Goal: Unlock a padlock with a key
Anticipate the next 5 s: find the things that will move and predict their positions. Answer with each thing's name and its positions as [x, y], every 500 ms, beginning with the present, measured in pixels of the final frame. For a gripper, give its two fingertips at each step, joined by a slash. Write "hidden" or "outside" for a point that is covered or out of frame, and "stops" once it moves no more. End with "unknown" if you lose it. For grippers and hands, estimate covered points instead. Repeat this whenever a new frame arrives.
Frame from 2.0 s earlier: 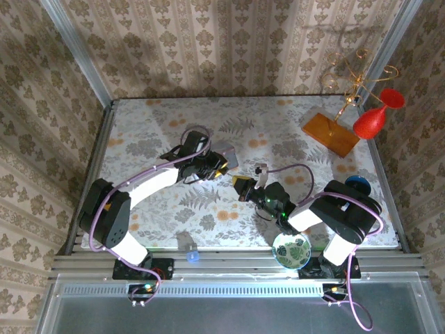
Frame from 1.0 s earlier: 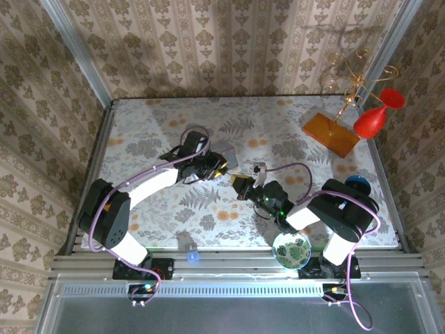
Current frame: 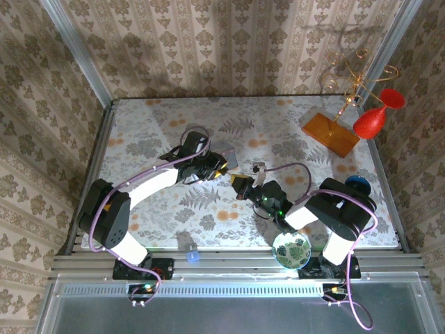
robot's right gripper: [234, 173]/[235, 173] [234, 171]/[234, 171] [231, 171]/[231, 171] [229, 170]/[229, 170] [228, 170]/[228, 170] [227, 170]/[227, 170] [224, 168]/[224, 168] [226, 165]/[226, 165] stops

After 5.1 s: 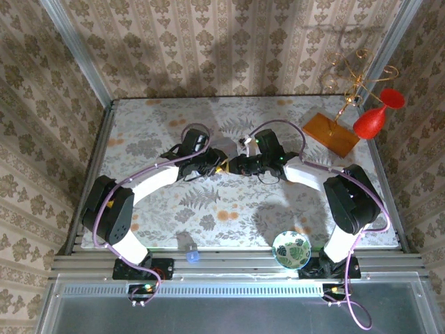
small padlock: [224, 166] [225, 170] [228, 175] [229, 176] [229, 176] [229, 176] [229, 176] [227, 174] [224, 170] [224, 170] [227, 176]
small key: [227, 167] [229, 169] [232, 171] [233, 175] [233, 179] [233, 181] [233, 180] [230, 177] [227, 174] [227, 173] [231, 179]
robot's left gripper: [225, 163]/[228, 158] [226, 164]/[229, 159] [229, 172]/[233, 167] [229, 173]/[233, 168] [229, 173]/[233, 168] [229, 173]/[233, 168] [229, 172]/[233, 167] [229, 170]/[232, 165] [223, 166]/[227, 161] [223, 166]/[227, 161] [228, 172]/[232, 167]
robot's right gripper: [226, 165]/[229, 165] [227, 166]/[234, 167] [233, 160]/[240, 160] [233, 172]/[239, 172] [234, 176]/[239, 176] [235, 179]/[235, 179] [234, 176]/[234, 176] [233, 174]/[234, 174] [227, 171]/[227, 172] [227, 170]/[228, 171] [236, 170]/[241, 175]

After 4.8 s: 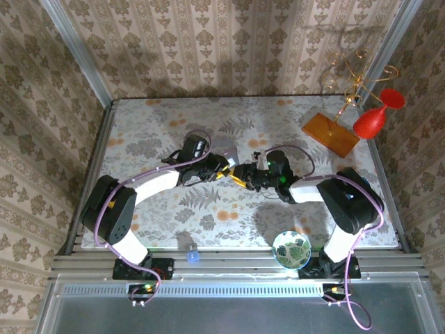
small padlock: [226, 172] [229, 182] [231, 186] [232, 184] [230, 181] [229, 179] [228, 179] [228, 180] [229, 185] [229, 187] [228, 189]
small key: [229, 175] [232, 186] [234, 191] [236, 189] [234, 186] [233, 185] [232, 185] [232, 186] [233, 191] [233, 193] [232, 195]
robot's left gripper: [226, 168]/[230, 163] [230, 178]/[234, 173] [231, 182]/[236, 178] [230, 183]/[240, 175] [209, 180]/[223, 171] [191, 175]/[212, 166] [191, 165]/[212, 157] stops
robot's right gripper: [231, 170]/[234, 175] [243, 171]/[251, 176] [250, 171]/[261, 174] [244, 180]/[256, 181] [235, 181]/[246, 180] [227, 175]/[238, 173] [231, 177]/[236, 176] [230, 178]/[234, 178] [229, 180]/[233, 181] [227, 180]/[232, 182] [229, 183]/[233, 185]

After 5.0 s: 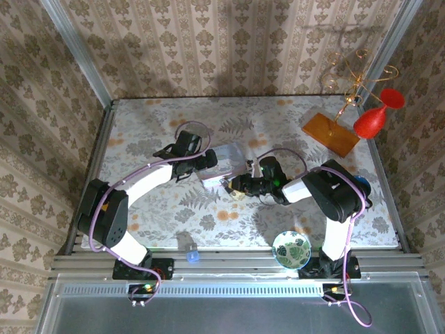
small padlock: [228, 189] [225, 191] [222, 191] [219, 191] [217, 191] [215, 191] [220, 191] [224, 190] [228, 188] [232, 185] [234, 181]
small key: [232, 195] [228, 197] [225, 197] [222, 197] [220, 197] [217, 198] [222, 197] [226, 195] [229, 193] [233, 190] [236, 186]
robot's left gripper: [191, 164]/[213, 156] [191, 163]/[213, 155] [192, 163]/[213, 155] [192, 164]/[213, 156] [193, 166]/[214, 158] [192, 166]/[213, 157] [196, 169]/[215, 158] [200, 170]/[220, 159] stops
robot's right gripper: [229, 183]/[233, 185] [227, 185]/[230, 186] [224, 184]/[228, 186] [220, 186]/[225, 187] [219, 188]/[223, 188] [218, 188]/[219, 188] [221, 189]/[222, 189] [231, 186]/[231, 187] [233, 184]/[233, 185] [235, 182]/[235, 182] [237, 179]/[237, 179]

